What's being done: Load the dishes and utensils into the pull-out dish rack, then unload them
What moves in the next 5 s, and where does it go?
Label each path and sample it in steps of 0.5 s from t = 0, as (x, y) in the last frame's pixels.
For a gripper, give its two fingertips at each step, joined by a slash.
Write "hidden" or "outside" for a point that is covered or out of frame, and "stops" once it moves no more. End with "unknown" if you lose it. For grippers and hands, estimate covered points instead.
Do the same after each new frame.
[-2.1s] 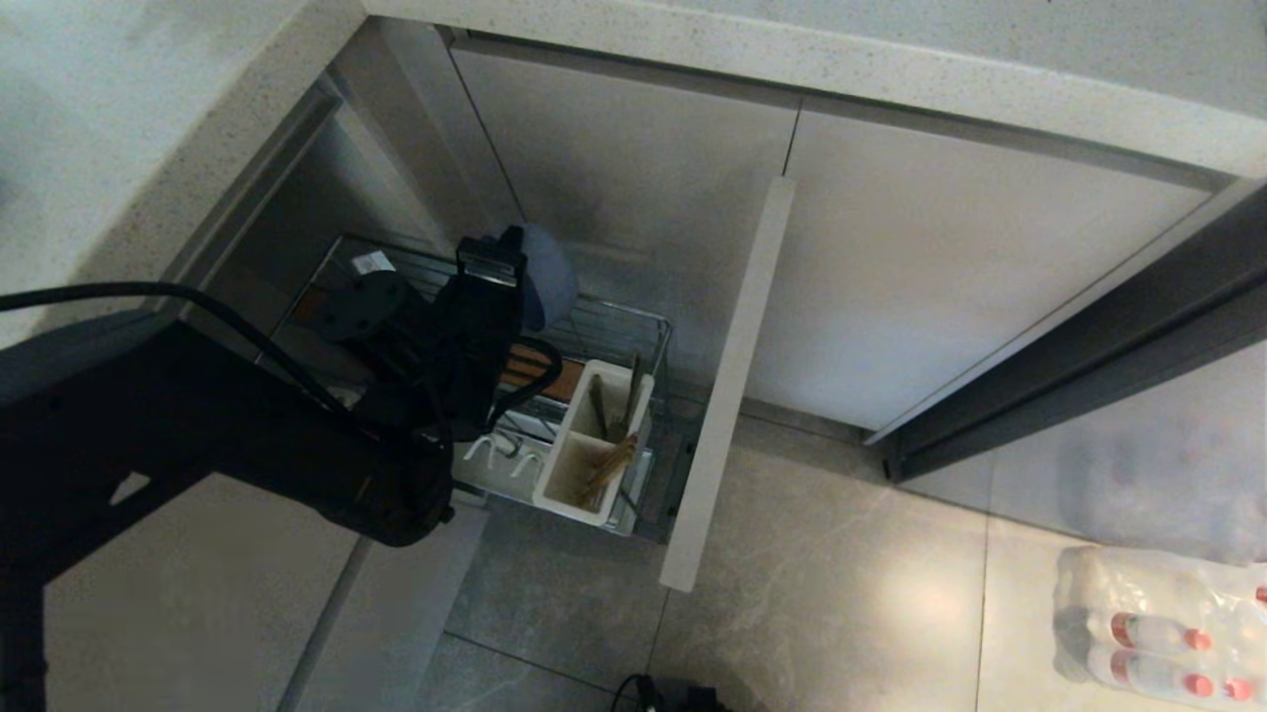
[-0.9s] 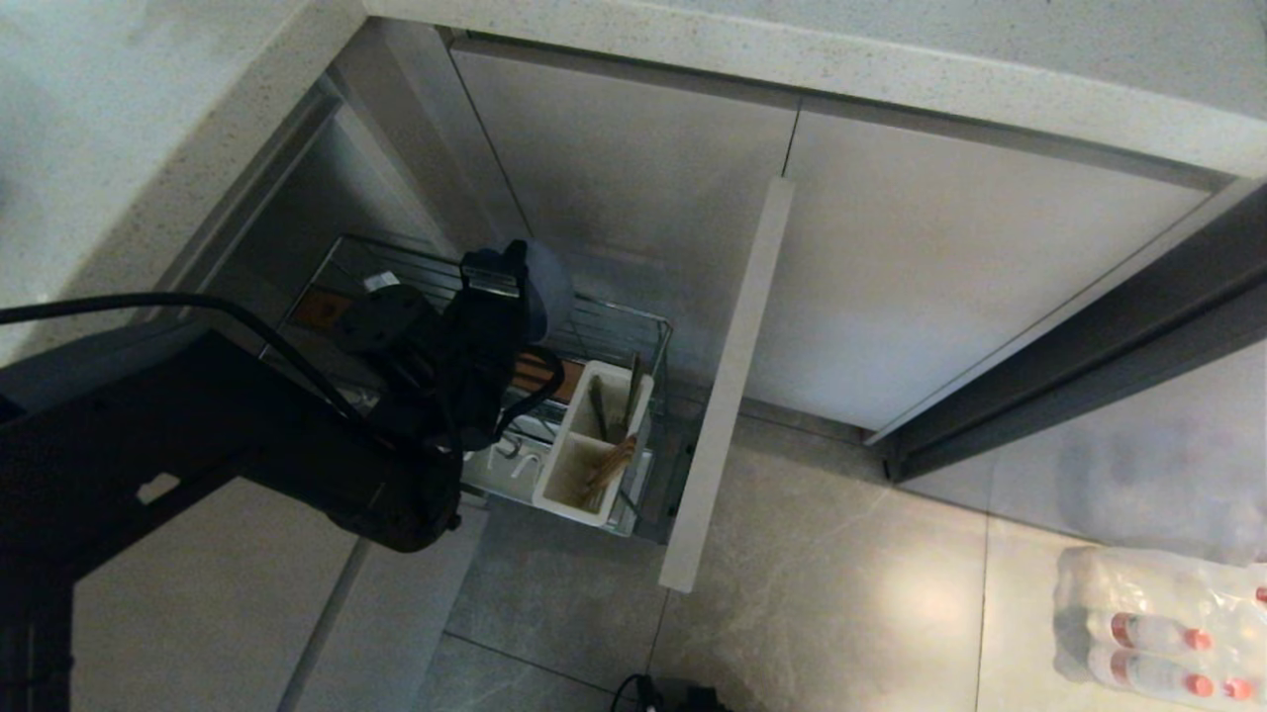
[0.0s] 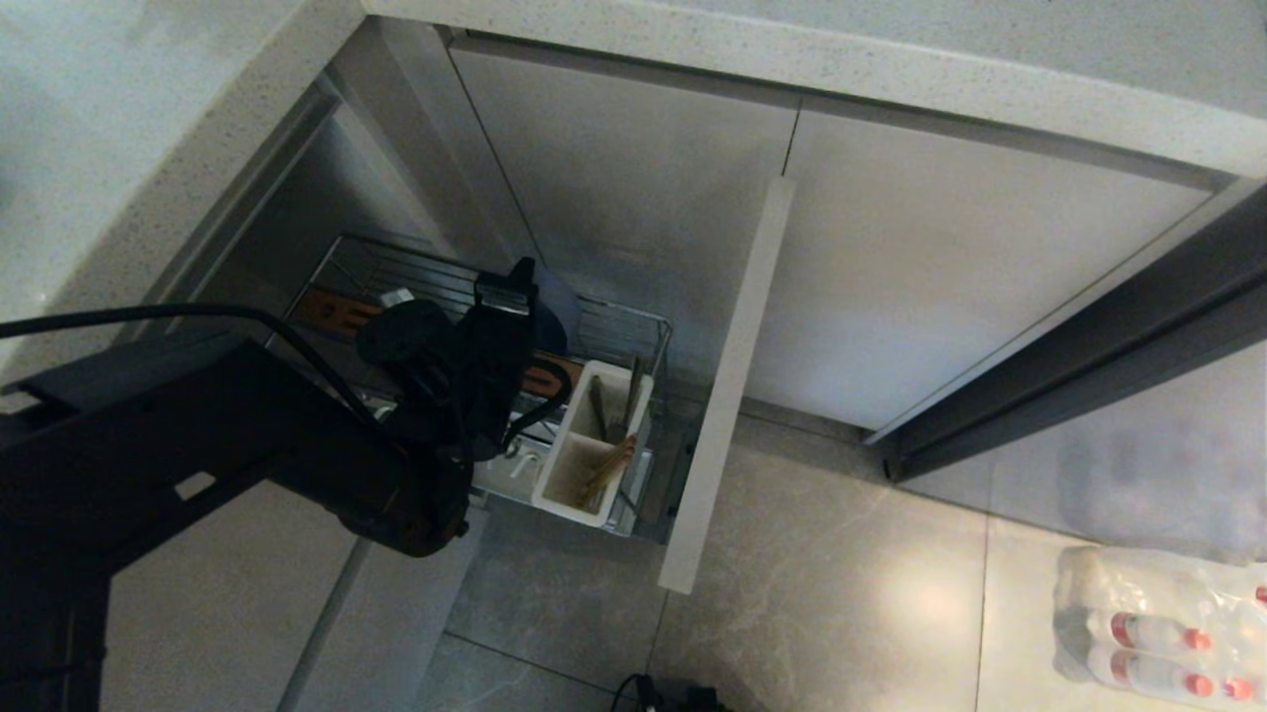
robot's left gripper: (530, 273)/(531, 261) (521, 285)/(524, 234) (506, 284)/(510, 209) (483, 294)/(489, 204) (454, 275)/(456, 193) (425, 175)/(426, 173) outside outside outside stops

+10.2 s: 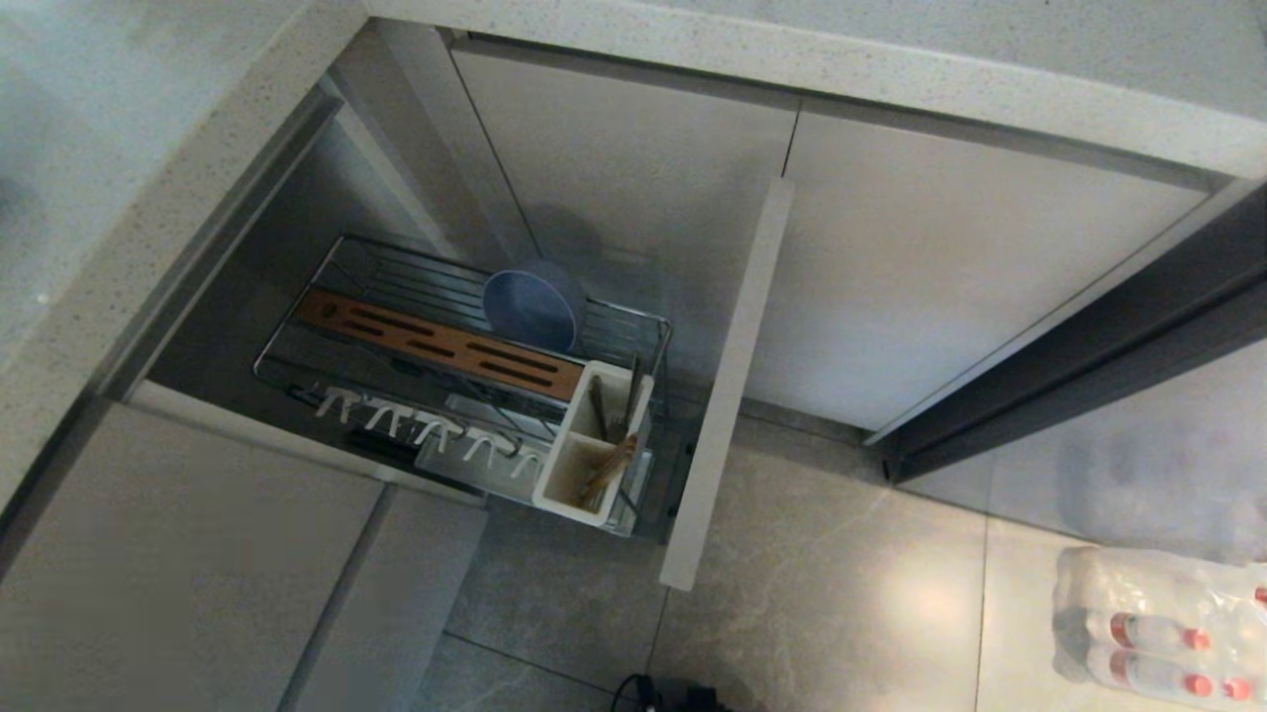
wooden spatula: hidden hidden hidden hidden (20, 291) (184, 418) (339, 485) (468, 525) (508, 520) (542, 504) (563, 496)
robot's left gripper: outside outside outside outside outside (291, 458)/(303, 445) (440, 489)/(453, 479) (514, 543)/(527, 535) (538, 535)/(550, 527) (563, 511)/(573, 505) (580, 505)/(589, 499)

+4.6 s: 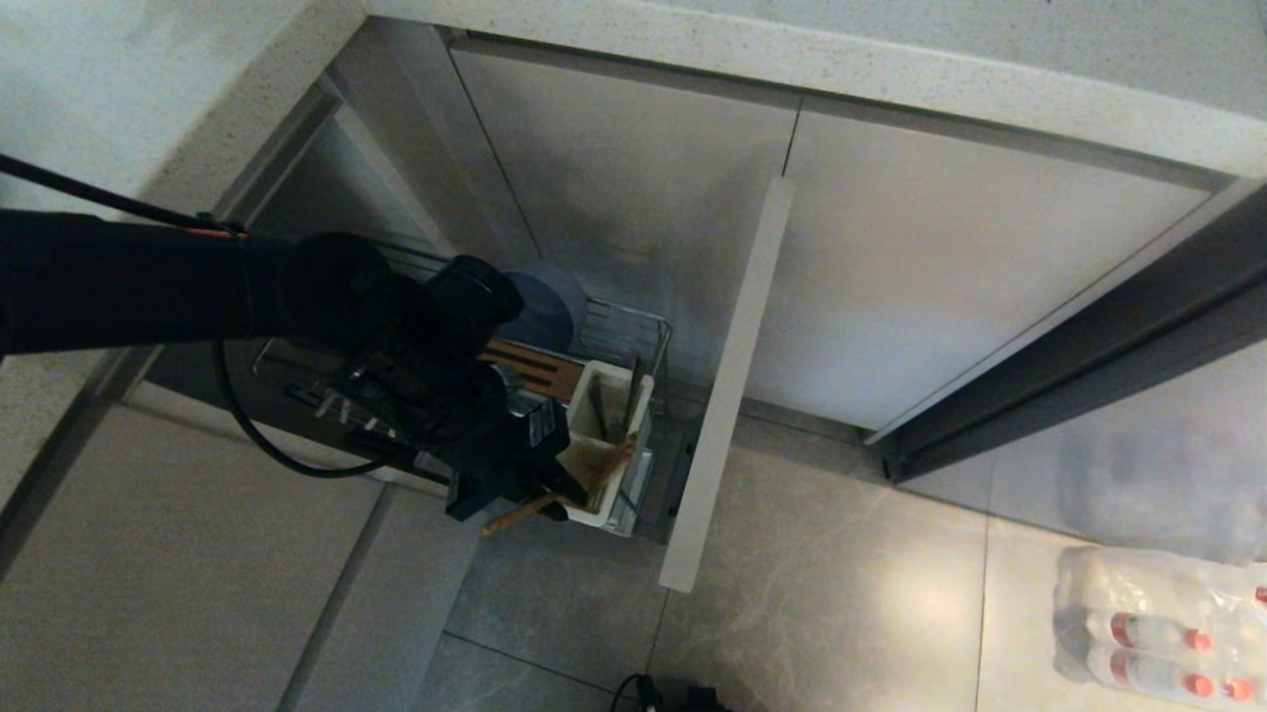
robot's left gripper: (569, 509)/(579, 503) (581, 506)/(590, 500) (579, 507)/(590, 499) (553, 513)/(607, 479) (518, 487)/(595, 435) (469, 442)/(559, 374) (438, 342)/(444, 337) (234, 190)/(235, 186) outside outside outside

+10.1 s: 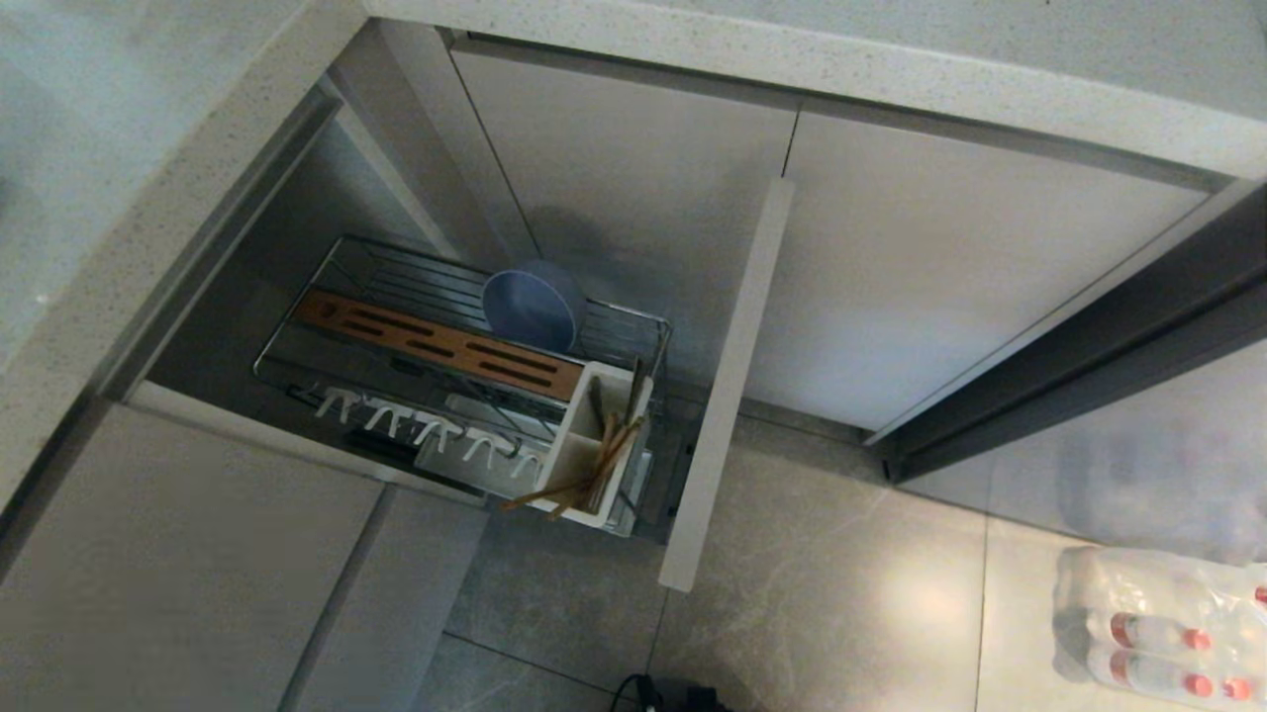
metal fork: hidden hidden hidden hidden hidden hidden (6, 148) (141, 276) (296, 409) (428, 434) (475, 411)
robot's left gripper: outside outside outside outside outside outside outside (172, 345)/(172, 344) (357, 404)/(358, 404) (466, 432)/(468, 432) (515, 416)/(516, 416)

